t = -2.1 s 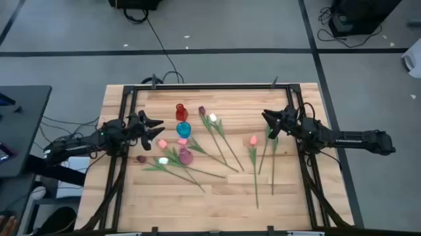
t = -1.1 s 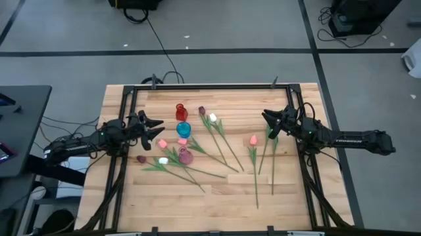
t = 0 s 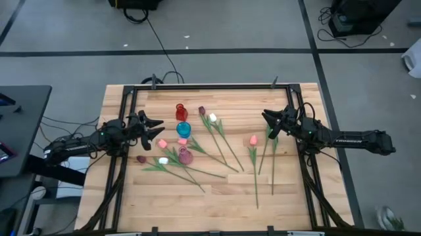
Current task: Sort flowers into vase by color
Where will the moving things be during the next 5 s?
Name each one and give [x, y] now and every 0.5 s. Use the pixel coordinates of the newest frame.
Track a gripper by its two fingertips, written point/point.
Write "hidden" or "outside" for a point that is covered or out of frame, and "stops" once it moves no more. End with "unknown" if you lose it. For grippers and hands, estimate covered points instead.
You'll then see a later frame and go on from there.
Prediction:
robot's left gripper: [163, 122]/[165, 128] [161, 118]/[161, 124] [161, 118]/[161, 124] [169, 129]/[168, 136] [199, 131]/[200, 138] [224, 130]/[227, 137] [228, 134]/[232, 141] [215, 171]/[220, 177] [184, 182]/[191, 185] [173, 175]/[179, 178] [192, 173]/[197, 177]
robot's right gripper: [262, 113]/[264, 110] [262, 112]/[264, 109] [263, 111]/[264, 109] [263, 110]/[265, 108] [261, 117]/[261, 114] [257, 126]/[257, 122] [257, 126]/[258, 122] [257, 128]/[258, 123] [257, 127]/[258, 122] [256, 124]/[256, 119] [250, 122]/[251, 118]

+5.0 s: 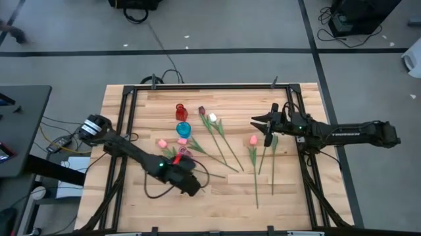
pink tulip: [179, 164] [179, 164] [173, 166] [159, 166] [151, 161] [151, 157] [157, 150] [167, 145] [161, 151] [160, 156] [159, 153]
white tulip: [188, 167] [188, 167] [184, 167] [178, 167] stops
robot's left gripper: [193, 173]/[197, 178] [192, 174]/[191, 181] [190, 178]/[188, 182] [178, 171]/[178, 172] [171, 164]/[171, 164] [168, 151]/[168, 152] [178, 146]/[177, 147] [181, 158]/[181, 158] [175, 161]/[175, 161] [172, 169]/[172, 169] [172, 166]/[171, 167]
robot's right gripper: [250, 122]/[251, 118] [247, 124]/[248, 120] [246, 125]/[246, 121] [245, 125]/[246, 121] [245, 125]/[246, 121] [245, 127]/[246, 123] [249, 112]/[251, 110] [228, 106]/[230, 104] [208, 110]/[211, 108] [209, 107]/[212, 106] [209, 106]/[211, 104]

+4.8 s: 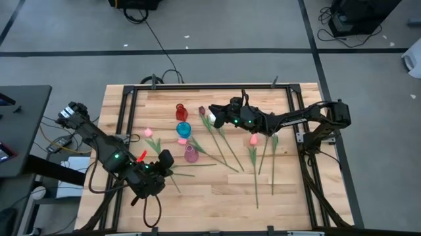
pink tulip: [162, 159] [155, 143] [150, 132] [152, 128] [150, 127] [147, 109] [148, 103] [147, 97] [150, 96] [156, 100] [167, 111]
robot's left gripper: [172, 172]/[172, 173] [169, 155]/[169, 155] [167, 144]/[167, 145] [167, 143]/[167, 143] [165, 139]/[165, 140] [164, 127]/[164, 127] [164, 117]/[164, 117] [163, 115]/[163, 115] [160, 108]/[160, 108] [171, 118]/[171, 117] [183, 135]/[182, 135]
robot's right gripper: [209, 106]/[212, 105] [208, 106]/[211, 104] [207, 112]/[209, 109] [208, 112]/[210, 110] [206, 110]/[208, 108] [208, 106]/[211, 103] [216, 109]/[218, 106] [216, 115]/[218, 111] stops

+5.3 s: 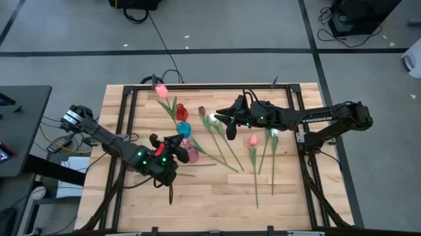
pink tulip: [173, 117] [174, 113] [178, 113] [176, 113] [171, 98] [172, 94] [173, 95] [173, 95] [174, 97] [176, 99] [177, 100]
robot's left gripper: [184, 134]/[183, 133] [186, 130]/[185, 130] [186, 130]/[186, 130] [188, 130]/[187, 130] [180, 113]/[180, 113] [181, 111]/[180, 110] [181, 112]/[181, 112] [182, 112]/[181, 112] [182, 115]/[181, 115] stops

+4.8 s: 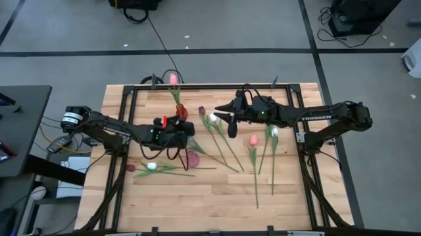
pink tulip: [177, 100] [177, 100] [177, 100] [177, 100] [177, 100] [177, 100] [177, 101] [190, 119] [193, 120] stops
robot's left gripper: [186, 115]/[180, 115] [187, 120]/[181, 119] [182, 122]/[177, 123] [179, 124]/[180, 131] [177, 117]/[180, 123] [178, 109]/[181, 113] [184, 109]/[185, 114] [187, 117]/[187, 123] [175, 111]/[176, 117] [168, 115]/[170, 121] [169, 122]/[170, 128]
robot's right gripper: [214, 113]/[215, 108] [215, 110]/[216, 105] [215, 109]/[216, 104] [215, 108]/[216, 103] [214, 113]/[215, 109] [214, 116]/[215, 111] [214, 116]/[214, 111] [214, 117]/[215, 112] [215, 115]/[216, 110] [223, 111]/[225, 107] [226, 117]/[227, 112]

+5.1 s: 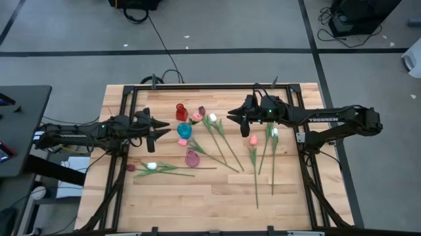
white tulip: [178, 167] [178, 167] [178, 167] [178, 167] [178, 167] [178, 167] [178, 167] [178, 168] [177, 168] [177, 164] [177, 157]
robot's left gripper: [170, 124]/[171, 129] [169, 124]/[171, 129] [169, 119]/[171, 124] [168, 133]/[169, 138] [168, 139]/[171, 143] [169, 161]/[170, 166] [172, 165]/[173, 170] [173, 165]/[173, 169] [170, 171]/[170, 172] [170, 163]/[170, 163] [165, 155]/[165, 156]

